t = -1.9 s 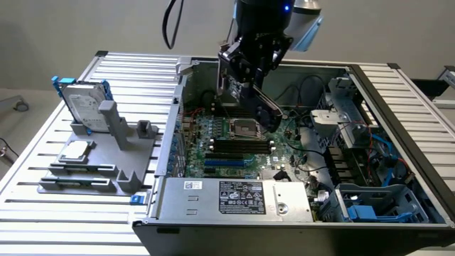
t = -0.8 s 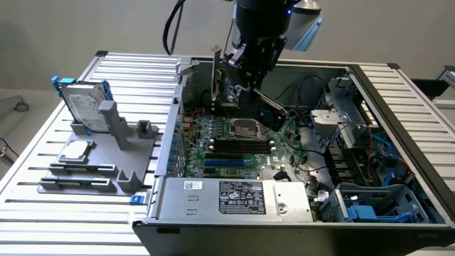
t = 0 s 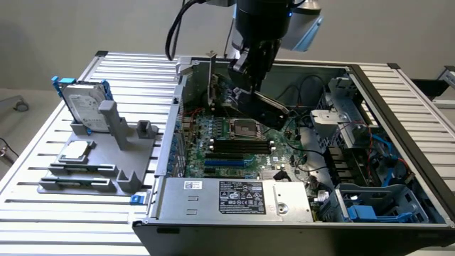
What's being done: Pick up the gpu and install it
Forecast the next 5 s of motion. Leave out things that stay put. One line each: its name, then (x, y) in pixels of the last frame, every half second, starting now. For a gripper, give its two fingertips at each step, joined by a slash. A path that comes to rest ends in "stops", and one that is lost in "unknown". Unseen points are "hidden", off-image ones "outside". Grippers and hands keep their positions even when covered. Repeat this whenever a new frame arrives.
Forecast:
graphics card: (248, 101) (248, 103) (247, 105) (247, 106) (246, 108) (246, 110) (245, 113) (245, 118) (244, 123) (239, 128) (234, 132)
gripper: (251, 95)/(247, 100) (251, 97)/(247, 102) (250, 98)/(247, 104) (250, 100)/(248, 106) (249, 102)/(248, 108) (248, 104)/(248, 110) (247, 108)/(248, 113) (247, 112)/(247, 118) (247, 118)/(247, 125) (243, 123)/(244, 129) (236, 126)/(237, 132)

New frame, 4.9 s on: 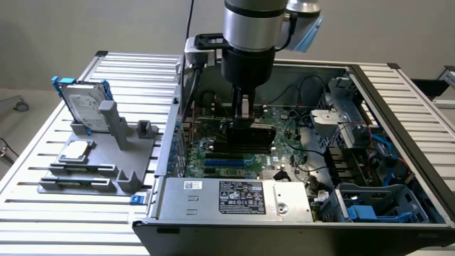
graphics card: (235, 131) (232, 134) (230, 138) (228, 140) (227, 143) (226, 145) stops
gripper: (237, 125)/(238, 132) (235, 128)/(236, 135) (232, 131)/(233, 138) (232, 134)/(232, 141) (230, 137)/(231, 144) (229, 140)/(230, 146) (229, 141)/(229, 147) stops

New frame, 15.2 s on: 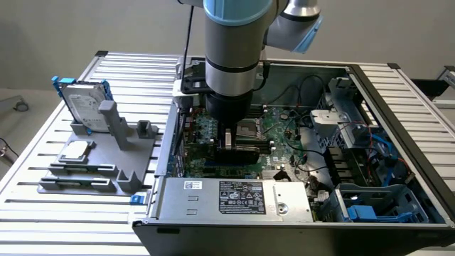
gripper: (224, 148)/(225, 154) (224, 148)/(225, 155) (224, 149)/(225, 155) (224, 150)/(224, 156) (224, 150)/(224, 157) (224, 150)/(224, 157) (224, 149)/(224, 156) (224, 141)/(225, 157) (224, 134)/(225, 156) (224, 127)/(226, 150) (224, 129)/(226, 147)

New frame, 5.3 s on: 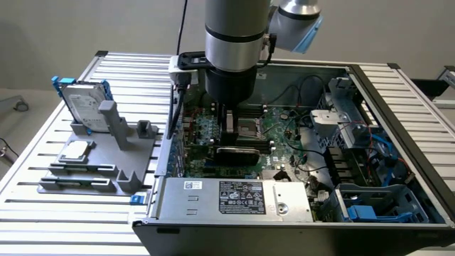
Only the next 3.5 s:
gripper: (224, 131)/(225, 145) (225, 138)/(225, 143) (224, 142)/(224, 143) stops

